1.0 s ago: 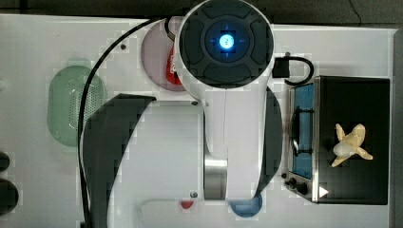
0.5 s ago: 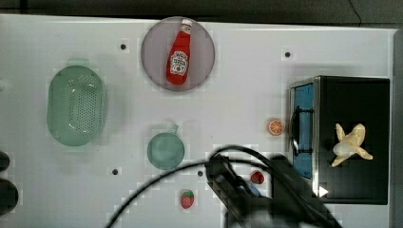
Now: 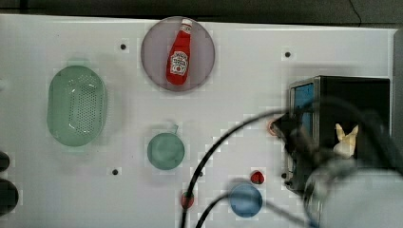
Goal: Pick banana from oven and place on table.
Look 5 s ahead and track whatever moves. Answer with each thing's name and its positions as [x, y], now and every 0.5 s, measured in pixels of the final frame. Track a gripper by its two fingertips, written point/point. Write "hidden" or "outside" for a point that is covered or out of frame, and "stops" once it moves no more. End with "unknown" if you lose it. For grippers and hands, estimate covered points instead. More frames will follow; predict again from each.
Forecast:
peeled yellow toy banana: [351, 145] hidden [351, 145] [351, 145] hidden hidden [366, 140] hidden hidden hidden hidden
gripper: [310, 176]/[284, 131] [340, 161]/[319, 128] [379, 173]/[356, 141] [379, 173]/[358, 144] [349, 151]/[330, 127] [346, 140]/[337, 130] [369, 149]/[360, 138] [365, 134]/[350, 122] [233, 114]/[217, 104] [208, 131]/[197, 124] [218, 134]/[210, 127]

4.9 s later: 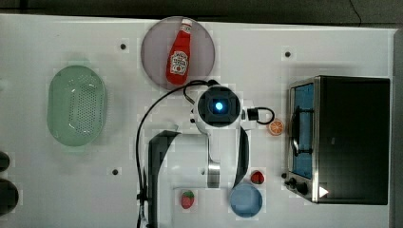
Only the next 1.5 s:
gripper: [218, 131]/[209, 124] [221, 146]/[207, 133] [222, 139]/[200, 120] [240, 127]/[209, 99]

